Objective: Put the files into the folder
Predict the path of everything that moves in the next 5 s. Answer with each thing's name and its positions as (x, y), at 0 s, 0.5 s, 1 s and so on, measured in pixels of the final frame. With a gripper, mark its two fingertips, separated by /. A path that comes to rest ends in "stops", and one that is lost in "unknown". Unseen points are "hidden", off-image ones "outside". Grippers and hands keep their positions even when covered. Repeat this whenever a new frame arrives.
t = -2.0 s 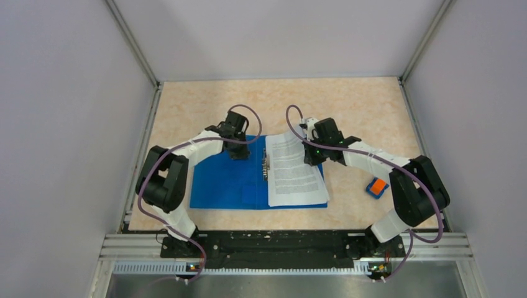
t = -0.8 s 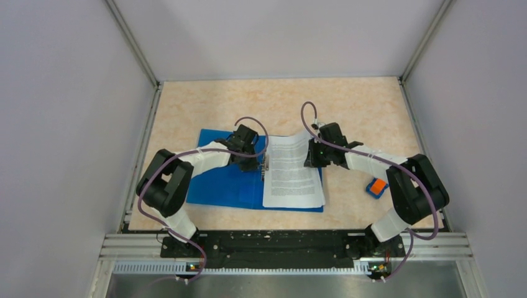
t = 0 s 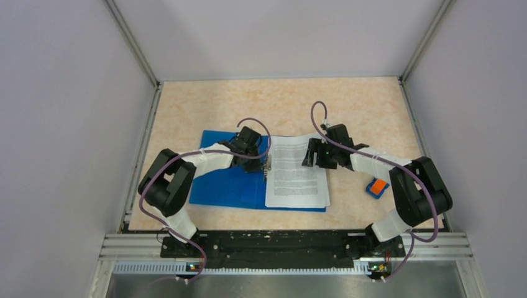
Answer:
blue folder: (258, 171) (268, 174) stops
white printed paper sheets: (297, 171) (305, 172) stops
robot's left gripper: (262, 170)/(262, 170) (268, 173)/(269, 173) (270, 173)/(270, 173) stops
robot's right gripper: (304, 163)/(318, 165) (308, 161)/(326, 164) (317, 163)/(335, 168) (317, 167)/(335, 173) (319, 169)/(337, 175) (325, 174)/(344, 181) (323, 173)/(339, 180) (321, 172)/(336, 178) (326, 172)/(343, 178) (329, 174)/(337, 177) (329, 174)/(333, 175)

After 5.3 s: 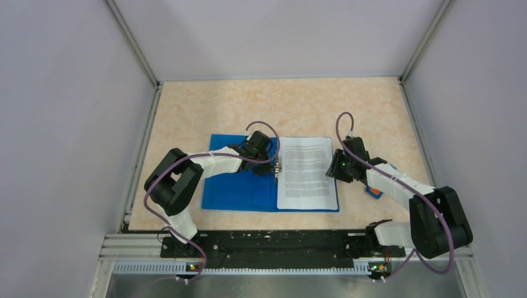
robot's left gripper: (272, 172)/(273, 172) (272, 172)/(273, 172) (272, 172)/(273, 172) (257, 162)/(262, 160) (221, 160)/(227, 157) (217, 162)/(223, 158) (212, 162)/(219, 157) (200, 175)/(214, 165) (211, 181)/(219, 173) (214, 174)/(214, 173) (214, 166)/(214, 166)
robot's right gripper: (327, 174)/(335, 176) (327, 174)/(334, 177) (327, 170)/(339, 173) (301, 157)/(311, 157) (280, 164)/(286, 164) stops

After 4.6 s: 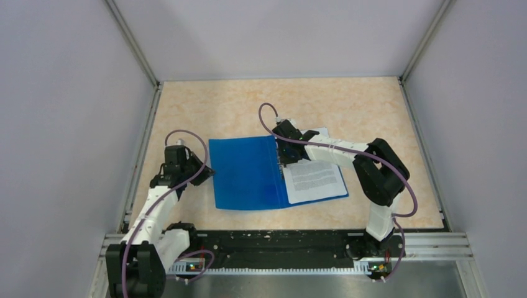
robot's right gripper: (283, 162)/(284, 162) (281, 163)/(282, 162) (280, 170)/(283, 169) (278, 168)/(284, 167) (303, 160)/(311, 160) (330, 174)/(342, 176) (331, 177)/(342, 179) (330, 179)/(338, 180) (327, 179)/(334, 180) stops

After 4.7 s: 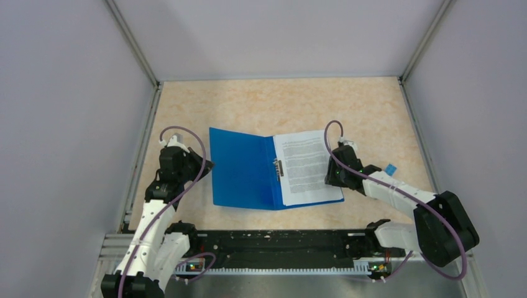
robot's right gripper: (327, 179)/(334, 180) (324, 178)/(333, 180) (286, 156)/(294, 154) (273, 157)/(278, 154) (271, 159)/(274, 157) (270, 161)/(272, 160) (271, 161)/(273, 160) (273, 162)/(274, 161) (276, 168)/(277, 167) stops

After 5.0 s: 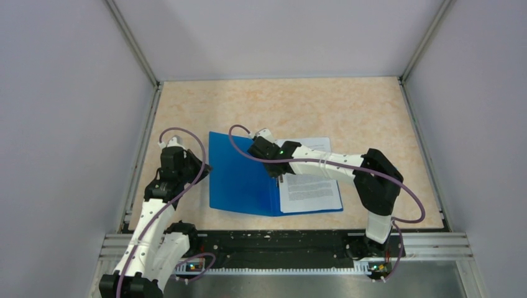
robot's right gripper: (276, 170)/(277, 169) (276, 170)/(277, 170) (276, 170)/(277, 169) (277, 173)/(278, 173) (278, 181)/(278, 181) (278, 185)/(279, 185) (279, 187)/(279, 187) (277, 186)/(277, 186) (276, 186)/(276, 186) (276, 185)/(276, 185) (278, 175)/(282, 174)

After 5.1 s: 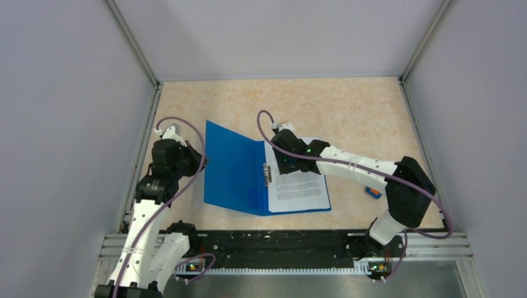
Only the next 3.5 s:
white printed paper sheets: (296, 175) (276, 171) stops
robot's left gripper: (207, 159)/(207, 159) (210, 141)/(215, 140) (235, 137)/(248, 136) (264, 151)/(277, 149) (268, 169)/(283, 166) (264, 164)/(282, 162) (243, 143)/(265, 143) (227, 142)/(251, 141)
robot's right gripper: (280, 168)/(285, 166) (310, 162)/(324, 163) (306, 161)/(322, 163) (315, 148)/(335, 153) (322, 145)/(344, 151) (317, 145)/(339, 152) (311, 135)/(334, 141) (309, 133)/(331, 139)

